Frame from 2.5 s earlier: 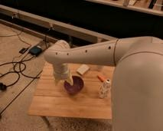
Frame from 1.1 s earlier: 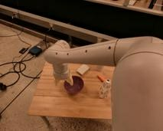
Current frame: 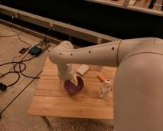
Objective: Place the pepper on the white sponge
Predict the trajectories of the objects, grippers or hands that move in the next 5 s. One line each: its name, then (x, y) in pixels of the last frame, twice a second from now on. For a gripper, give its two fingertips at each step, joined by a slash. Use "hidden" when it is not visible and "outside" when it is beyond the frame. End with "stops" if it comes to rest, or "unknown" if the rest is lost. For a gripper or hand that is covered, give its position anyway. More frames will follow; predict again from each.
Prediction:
robot's right gripper: (62, 87)/(77, 85) (72, 89)/(88, 87) (75, 92)/(90, 89) (81, 94)/(96, 91) (85, 90)/(100, 86) (91, 84)/(105, 80) (95, 81)/(109, 77) (100, 81)/(114, 77) (103, 79)/(117, 77) (106, 77)/(120, 76) (106, 77)/(120, 76)

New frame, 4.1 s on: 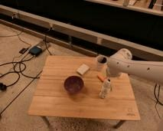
robot's right gripper: (104, 79)/(118, 77) (106, 77)/(120, 76) (106, 77)/(120, 76) (104, 80)/(117, 76) (107, 82)/(119, 77) (107, 82)/(117, 77) (105, 83)/(114, 77) (102, 83)/(111, 77) (100, 84)/(109, 78) (103, 83)/(107, 81) (107, 80)/(108, 79)

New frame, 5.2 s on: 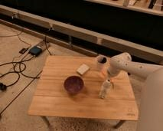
orange pepper: (107, 77) (107, 71) (102, 64) (97, 65) (91, 65) (88, 66) (87, 67) (84, 67) stops
robot's right gripper: (108, 78)/(109, 77) (106, 70)/(107, 69) (100, 64)/(101, 63) (95, 63)/(96, 62) (90, 66)/(91, 65) (86, 68)/(86, 68) (86, 68)/(87, 68) (84, 67)/(85, 67) (84, 68)/(84, 67) (82, 70)/(85, 67) (80, 72)/(88, 65)

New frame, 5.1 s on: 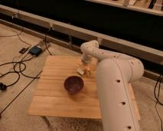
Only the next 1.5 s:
robot's right gripper: (80, 73)/(89, 65) (80, 72)/(89, 65) (81, 70)/(91, 62) (85, 66)/(95, 58)

